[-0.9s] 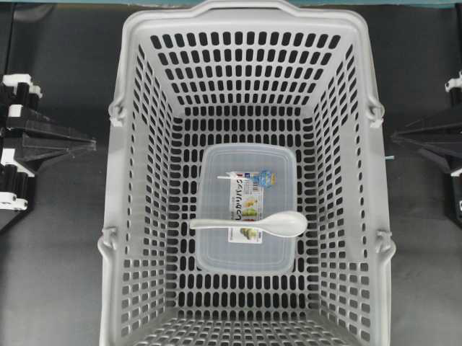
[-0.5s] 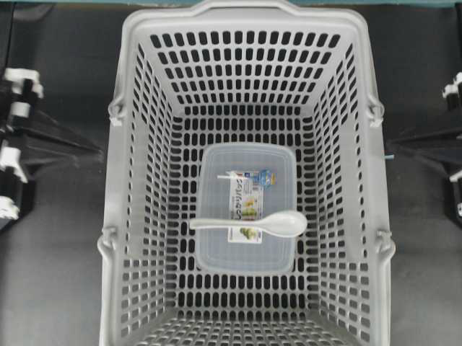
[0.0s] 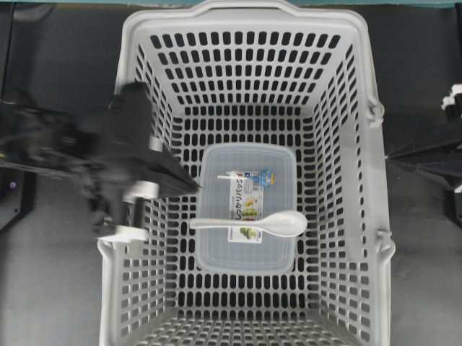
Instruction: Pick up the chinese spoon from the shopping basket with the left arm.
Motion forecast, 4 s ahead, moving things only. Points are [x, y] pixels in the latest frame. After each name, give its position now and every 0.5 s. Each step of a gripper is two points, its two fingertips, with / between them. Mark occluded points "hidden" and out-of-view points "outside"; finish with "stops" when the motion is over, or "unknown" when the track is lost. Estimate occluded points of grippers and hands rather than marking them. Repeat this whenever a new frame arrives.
white chinese spoon: [254, 224] [254, 224] hidden hidden [255, 228] [279, 216] [277, 216] [274, 216] [271, 216]
robot's left gripper: [197, 186]/[197, 191] [235, 207]/[235, 212] [250, 198]/[245, 246] [249, 207]/[245, 250] [245, 223]/[244, 234] [265, 206]/[264, 219] [256, 199]/[255, 214] [253, 203]/[252, 217] [253, 204]/[252, 218]
robot's right gripper: [409, 159]/[407, 145] [415, 181]/[406, 123] [415, 180]/[406, 122] [420, 179]/[410, 120] [421, 178]/[411, 120] stops

